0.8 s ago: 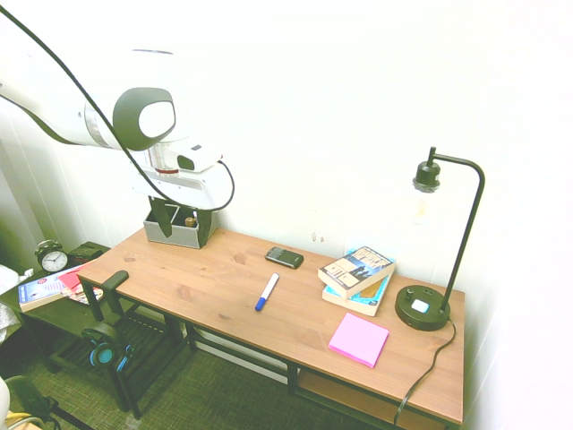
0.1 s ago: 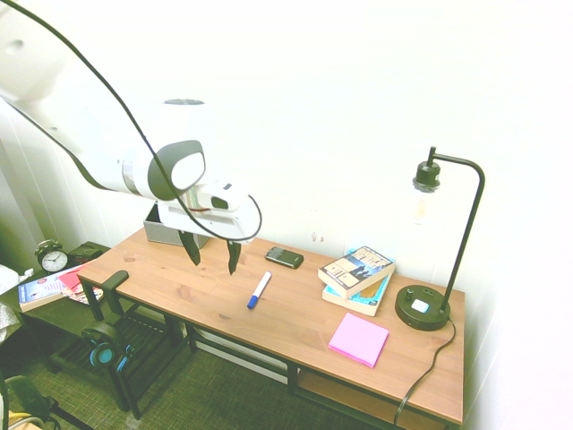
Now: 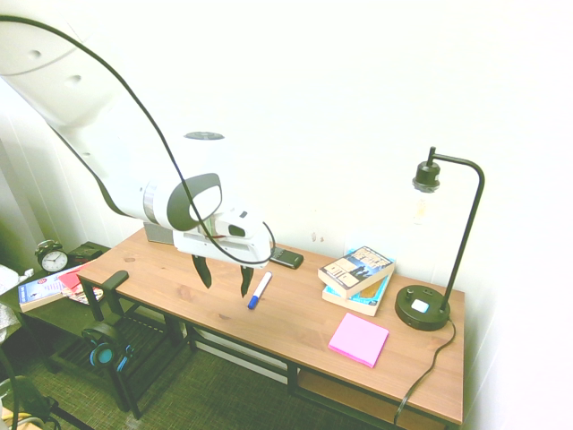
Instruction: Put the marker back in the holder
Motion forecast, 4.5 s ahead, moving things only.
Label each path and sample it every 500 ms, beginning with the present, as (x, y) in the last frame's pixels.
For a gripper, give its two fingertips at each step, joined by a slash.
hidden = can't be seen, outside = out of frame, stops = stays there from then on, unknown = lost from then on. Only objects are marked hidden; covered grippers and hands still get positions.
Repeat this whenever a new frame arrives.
white marker with blue cap: (260, 290) (260, 290) (261, 291) (264, 292) (258, 287) (188, 239) (146, 206) (143, 207) (145, 212) (148, 216)
gripper: (241, 287)/(208, 279) (268, 303)/(236, 297) (278, 297)/(249, 293) (274, 297)/(257, 295) (268, 296)/(263, 296) (203, 252)/(200, 251) (140, 203)/(139, 202) (140, 202)/(140, 201) (144, 207)/(144, 205) (145, 211)/(143, 207)

